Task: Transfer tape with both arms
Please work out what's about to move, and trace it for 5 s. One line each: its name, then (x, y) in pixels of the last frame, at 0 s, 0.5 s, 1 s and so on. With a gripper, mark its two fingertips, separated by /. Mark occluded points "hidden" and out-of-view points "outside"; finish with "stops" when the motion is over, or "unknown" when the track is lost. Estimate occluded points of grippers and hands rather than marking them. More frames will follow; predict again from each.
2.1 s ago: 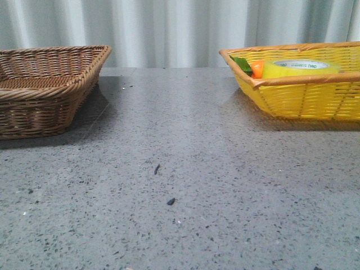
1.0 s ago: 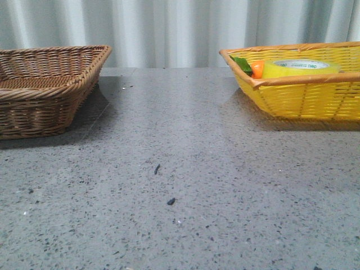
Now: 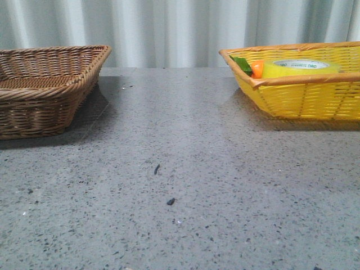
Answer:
yellow tape roll: (302, 80) (302, 80) (302, 80) (302, 80) (302, 80) (302, 80) (302, 80) (310, 73) (270, 60) (196, 46) (176, 78)
right gripper: outside outside outside outside outside outside (280, 59)/(310, 58) (279, 64)/(298, 63) (238, 45)/(251, 46) (163, 28)/(177, 29) (141, 28)/(172, 30)

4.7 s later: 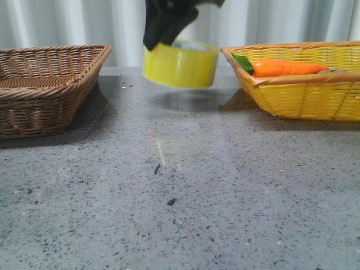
yellow tape roll: (181, 64) (173, 88) (171, 92) (171, 92) (171, 92) (171, 92) (171, 92) (175, 47) (142, 19) (53, 36) (34, 53)
left gripper: outside outside outside outside (145, 49)/(175, 43) (127, 60)/(157, 56) (130, 83)/(158, 79) outside outside (0, 28)/(10, 25) outside
right gripper: (148, 49)/(163, 49) (135, 14)/(178, 18) outside outside outside outside outside outside outside outside outside

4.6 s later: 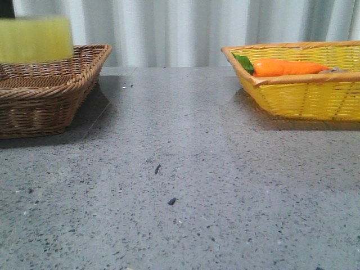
yellow tape roll: (35, 40) (33, 56) (32, 72) (30, 84) stops

